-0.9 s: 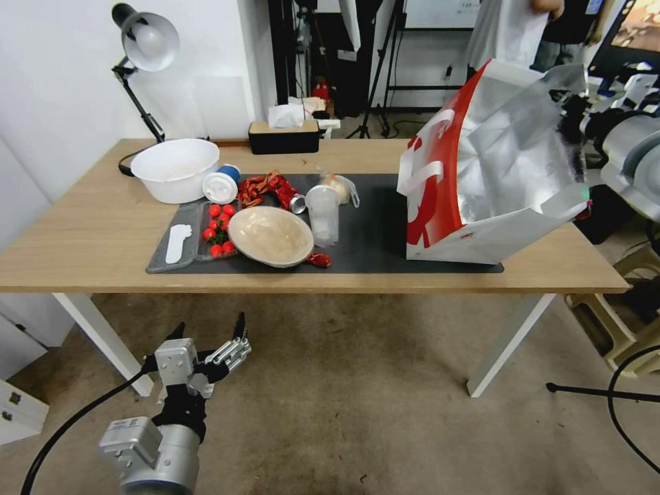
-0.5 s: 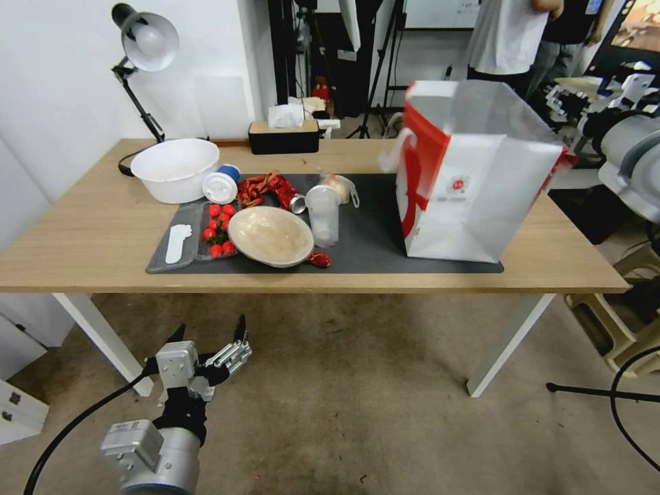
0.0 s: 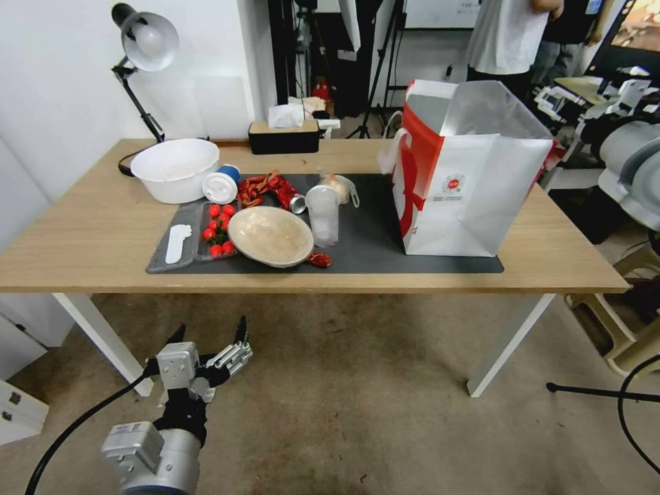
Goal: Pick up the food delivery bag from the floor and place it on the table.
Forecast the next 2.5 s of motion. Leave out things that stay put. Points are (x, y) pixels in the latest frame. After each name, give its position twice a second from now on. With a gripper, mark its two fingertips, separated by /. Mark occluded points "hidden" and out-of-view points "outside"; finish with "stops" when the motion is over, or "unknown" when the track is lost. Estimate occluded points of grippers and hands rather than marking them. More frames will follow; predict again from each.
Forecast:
robot's left gripper: (187, 324)/(246, 316) (187, 320)/(245, 313) (172, 309)/(233, 300) (179, 297)/(239, 290) (196, 300)/(253, 297) (201, 304)/(256, 302)
robot's right gripper: (569, 104)/(530, 82) (577, 82)/(529, 70) (536, 138)/(477, 143) (519, 237)/(464, 241) (509, 291)/(458, 292) (505, 302)/(455, 301)

